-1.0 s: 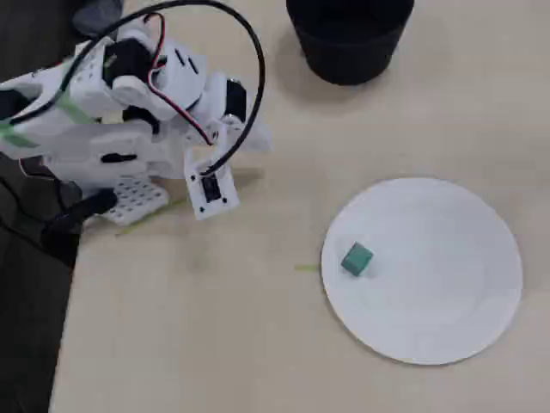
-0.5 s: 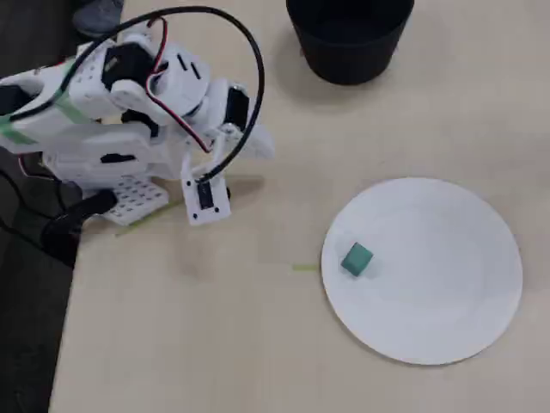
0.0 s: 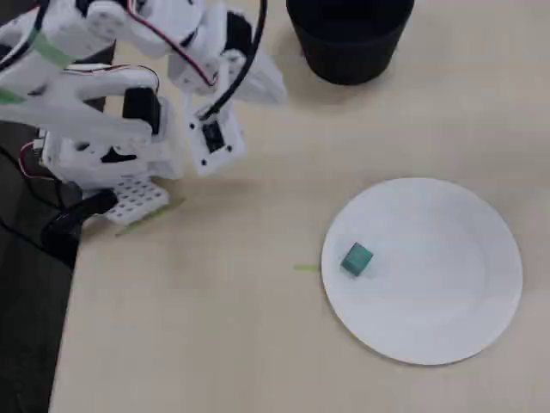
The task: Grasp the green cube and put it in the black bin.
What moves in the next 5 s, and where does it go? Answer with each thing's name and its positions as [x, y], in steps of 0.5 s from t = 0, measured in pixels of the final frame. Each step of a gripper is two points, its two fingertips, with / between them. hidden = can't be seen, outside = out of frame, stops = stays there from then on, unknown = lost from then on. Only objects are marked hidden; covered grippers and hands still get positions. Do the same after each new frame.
green cube: [357, 259] [357, 259] [357, 259] [357, 259] [357, 259] [353, 258] [348, 255] [342, 253] [365, 247] hidden hidden
white robot gripper: [281, 104]/[286, 99] [336, 168]/[344, 164] [344, 204]/[364, 212] [362, 225]/[405, 244] [348, 236]/[395, 254] [339, 242]/[383, 258] [335, 244]/[369, 258] [331, 246]/[356, 257] [354, 242]/[377, 251] outside outside

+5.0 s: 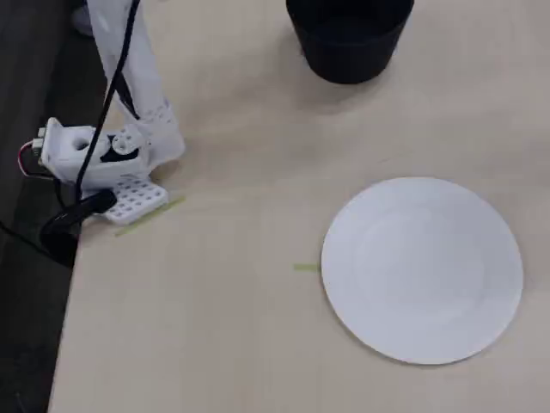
green cube: hidden hidden [372, 16] [368, 40] stops
white robot gripper: outside outside outside outside outside [284, 141]/[288, 134] [284, 144]/[287, 137] [283, 148]/[286, 141] [282, 152]/[286, 145] stops

